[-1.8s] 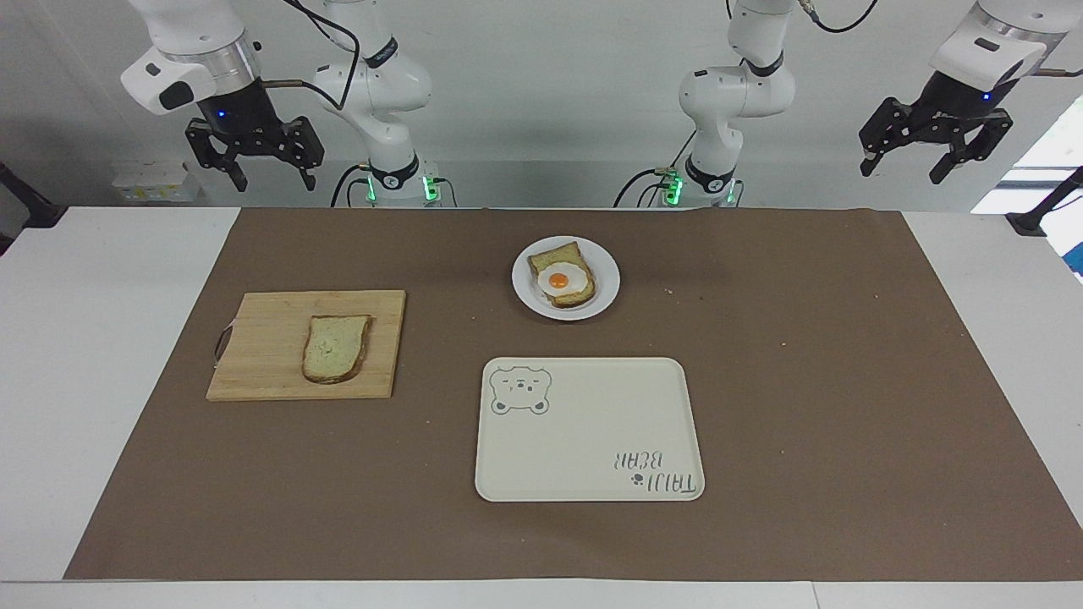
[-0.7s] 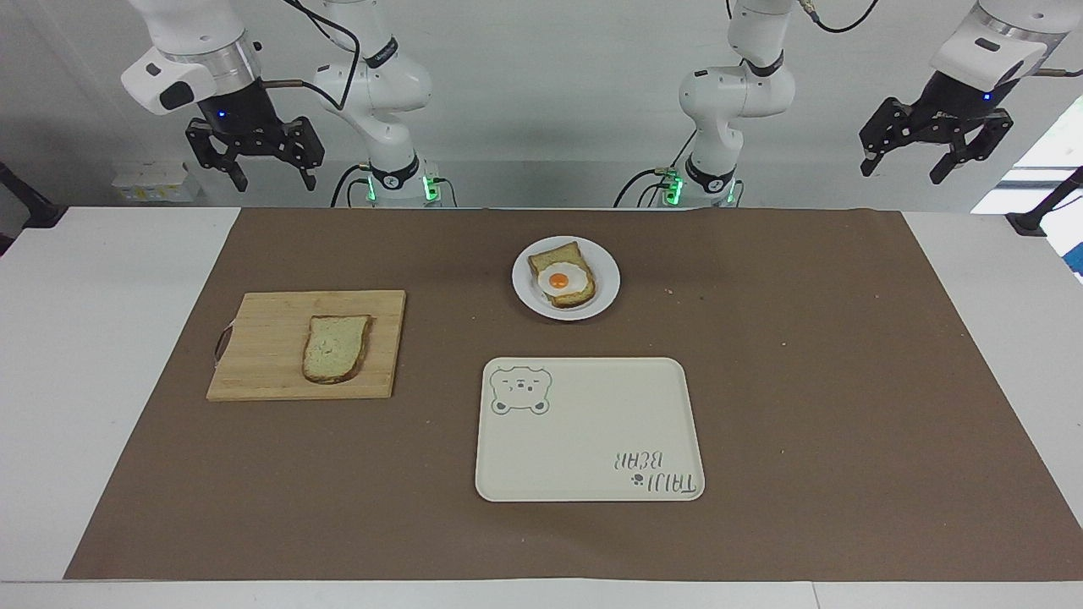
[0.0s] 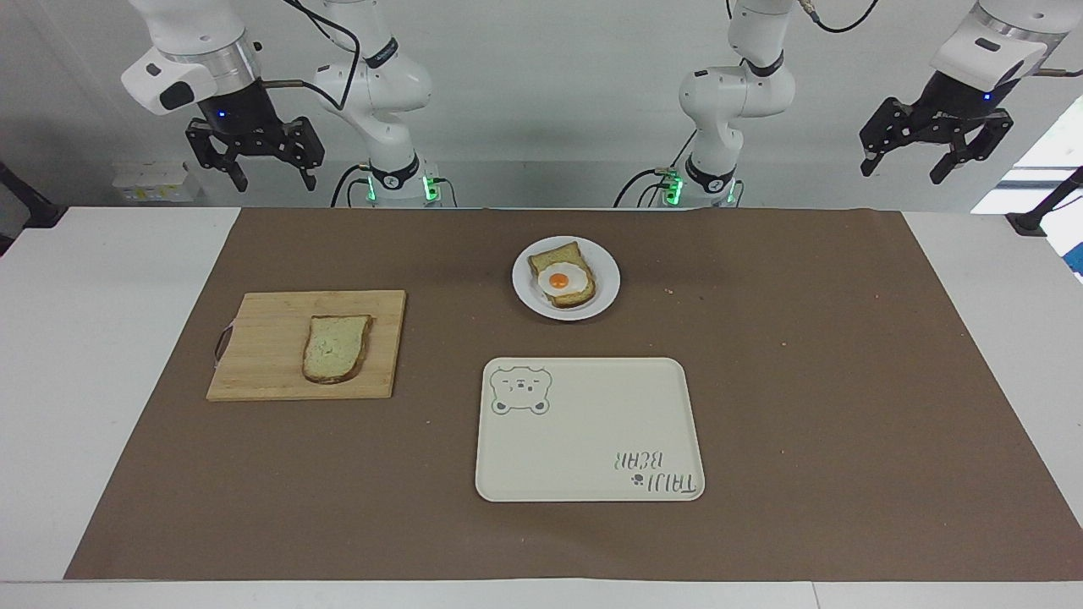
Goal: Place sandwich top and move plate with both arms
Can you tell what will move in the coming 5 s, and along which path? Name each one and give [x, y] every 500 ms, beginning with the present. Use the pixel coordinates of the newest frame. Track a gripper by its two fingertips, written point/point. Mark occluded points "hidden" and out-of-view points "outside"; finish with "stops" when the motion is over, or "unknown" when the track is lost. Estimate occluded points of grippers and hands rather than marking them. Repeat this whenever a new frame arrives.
robot's right gripper: [245, 187]/[309, 186] [245, 187]/[309, 186] [245, 187]/[309, 186] [245, 187]/[309, 186] [245, 187]/[309, 186] [245, 187]/[309, 186] [245, 187]/[309, 186] [245, 187]/[309, 186] [239, 186]/[302, 186] [231, 213]/[292, 215] [249, 292]/[304, 290]

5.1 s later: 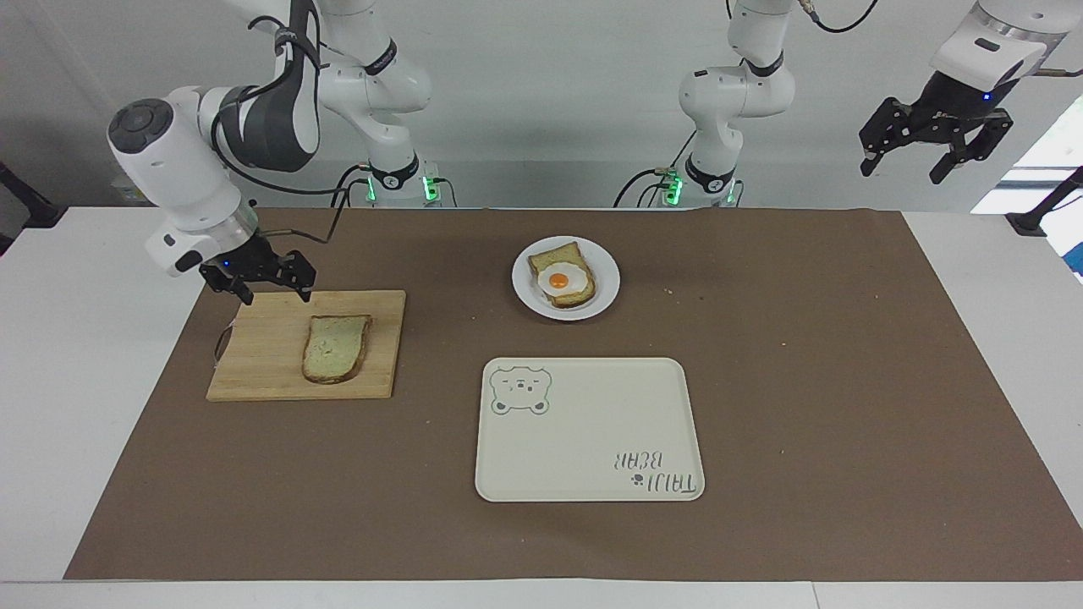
plain bread slice: [337, 348] [337, 348] [337, 348] [337, 348] [337, 348] [337, 346] [345, 331] [387, 309] [465, 304] [536, 297] [570, 281]
robot's right gripper: [251, 299]/[304, 296] [262, 326]/[309, 322] [283, 342]/[326, 338] [296, 345]/[321, 343] [308, 345]/[312, 345] [310, 342]/[312, 341] [321, 321]/[322, 321] [360, 302]/[362, 302] [436, 300]/[438, 299] [516, 289]/[518, 289] [549, 273]/[551, 272]

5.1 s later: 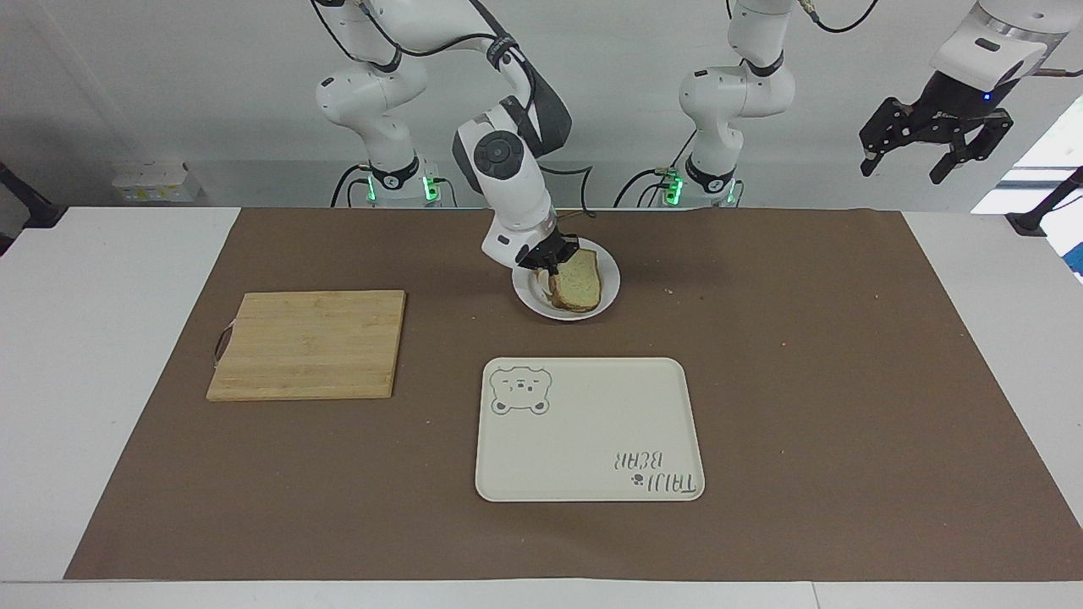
robot's left gripper: [869, 171]/[933, 177] [868, 171]/[933, 177] [867, 171]/[932, 177] [867, 171]/[932, 177] [840, 173]/[899, 184] [757, 221]/[801, 239] [674, 245]/[705, 263] [623, 253]/[646, 271] [614, 253]/[632, 273] [608, 258]/[623, 275] [603, 261]/[615, 275]
robot's right gripper: [551, 272]/[553, 272] [551, 273]/[553, 273] [543, 278]/[546, 277] [514, 288]/[546, 284] [432, 291]/[480, 289] [371, 267]/[420, 271] [300, 260]/[352, 264] [261, 246]/[316, 251] [239, 204]/[298, 208] [233, 175]/[295, 176] [234, 180]/[296, 180]

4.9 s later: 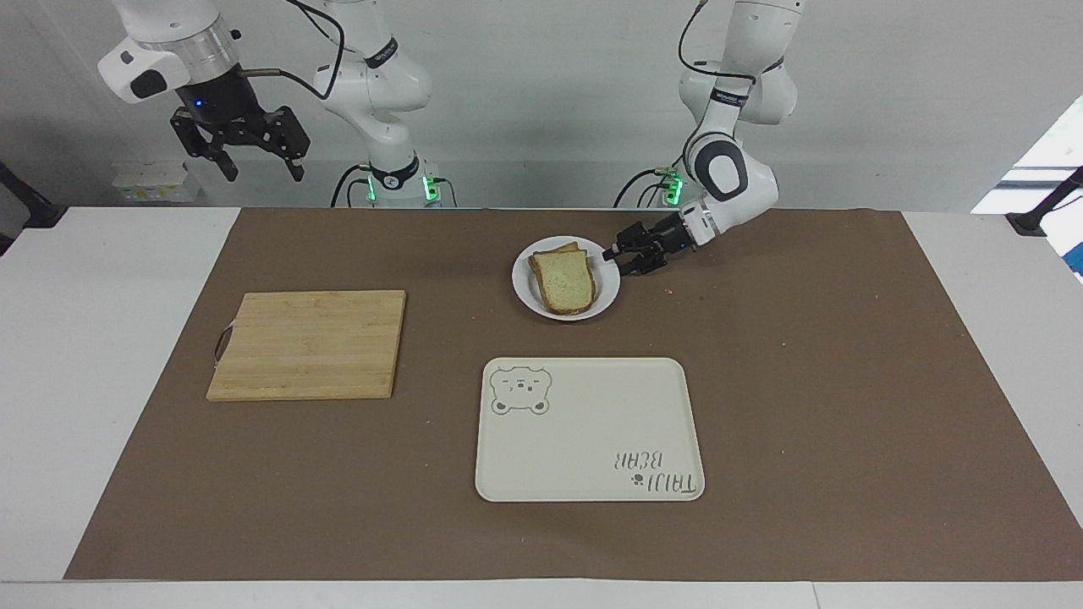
plain bread slice: [563, 281] [563, 281] [563, 280] [557, 271] [561, 275] [570, 285] [582, 310] [593, 347] [599, 376] [594, 391] [589, 402]
round white plate: [565, 277] [565, 277] [565, 277] [562, 276] [565, 278] [572, 289] [584, 312] [595, 350] [603, 378] [600, 393] [596, 404]
bread slice with egg topping: [562, 274] [562, 274] [562, 274] [559, 272] [562, 275] [568, 285] [578, 309] [588, 344] [594, 373] [591, 387] [586, 397]
robot's left gripper: [604, 260]/[616, 275] [596, 261]/[606, 274] [594, 264]/[600, 271] [596, 268]/[596, 268] [598, 269]/[599, 269] [606, 277]/[607, 278] [618, 299]/[618, 300] [628, 328]/[628, 329] [632, 353]/[632, 353] [634, 368]/[634, 369] [629, 379]/[630, 379]
robot's right gripper: [235, 176]/[297, 177] [223, 189]/[287, 189] [214, 195]/[278, 197] [227, 196]/[290, 199] [235, 198]/[299, 199] stops

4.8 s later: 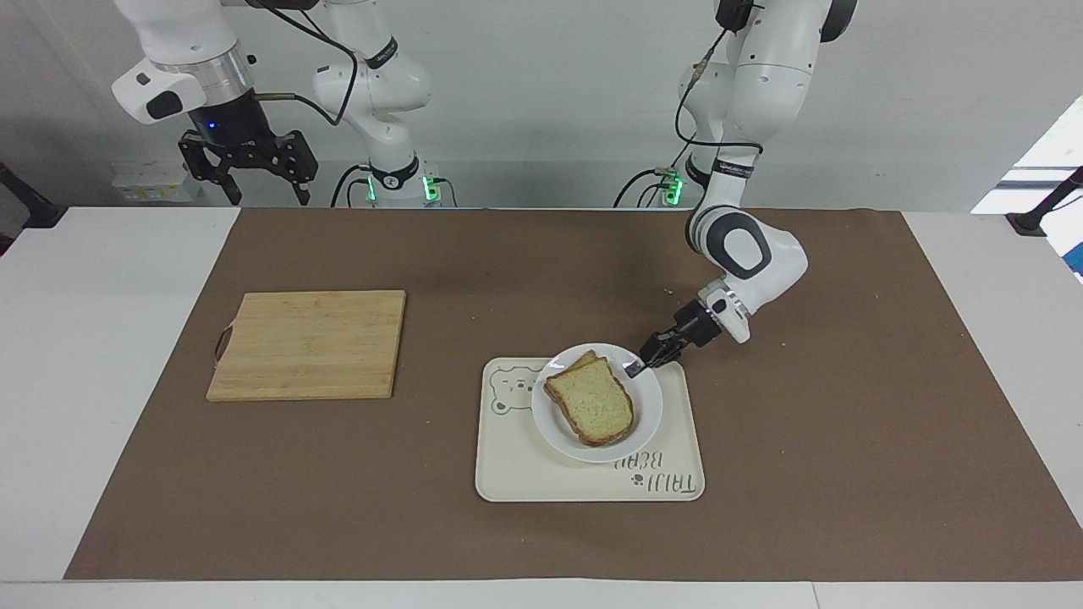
robot's left gripper: [629, 376]/[630, 376] [624, 381]/[624, 382] [620, 382]/[621, 382] [615, 382]/[621, 383] [620, 382]/[633, 385] [646, 382]/[673, 391] [687, 377]/[729, 393] [751, 341]/[801, 364] [813, 257]/[876, 277] [835, 208]/[901, 219] [825, 190]/[889, 198]

